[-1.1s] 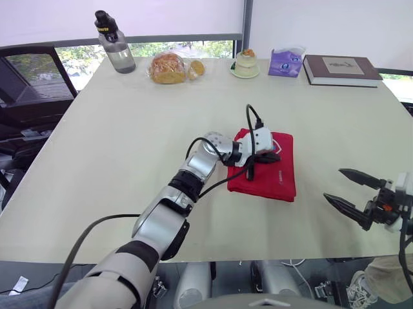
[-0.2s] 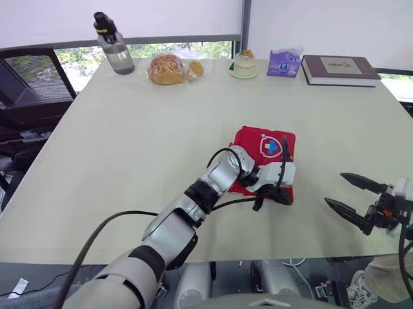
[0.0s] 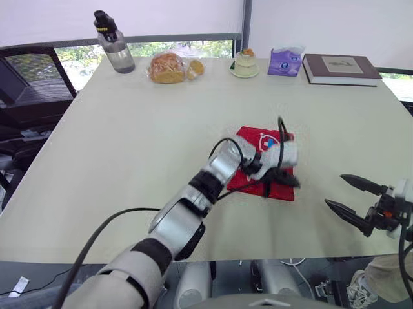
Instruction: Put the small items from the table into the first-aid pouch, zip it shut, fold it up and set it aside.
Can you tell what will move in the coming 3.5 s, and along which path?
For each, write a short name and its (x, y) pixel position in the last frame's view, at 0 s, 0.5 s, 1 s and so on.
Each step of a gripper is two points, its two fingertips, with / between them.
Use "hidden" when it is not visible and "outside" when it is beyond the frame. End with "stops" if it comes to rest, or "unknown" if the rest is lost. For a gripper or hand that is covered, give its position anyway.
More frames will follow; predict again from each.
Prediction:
red first-aid pouch: (263, 164) (258, 163) (256, 162) (256, 162) (256, 162) (256, 144) (336, 106) (356, 108)
left gripper: (300, 186)/(266, 197) (281, 141)/(263, 160) (249, 123)/(246, 146) (203, 123)/(211, 146) (198, 145)/(201, 178) (206, 125)/(212, 160) (223, 92)/(236, 124) (212, 94)/(228, 122)
right gripper: (340, 176)/(325, 200) (342, 176)/(325, 200) (336, 170)/(319, 192) (321, 153)/(306, 171) (285, 167)/(273, 178) (273, 161)/(270, 157) (329, 119)/(326, 115) (341, 122)/(339, 117)

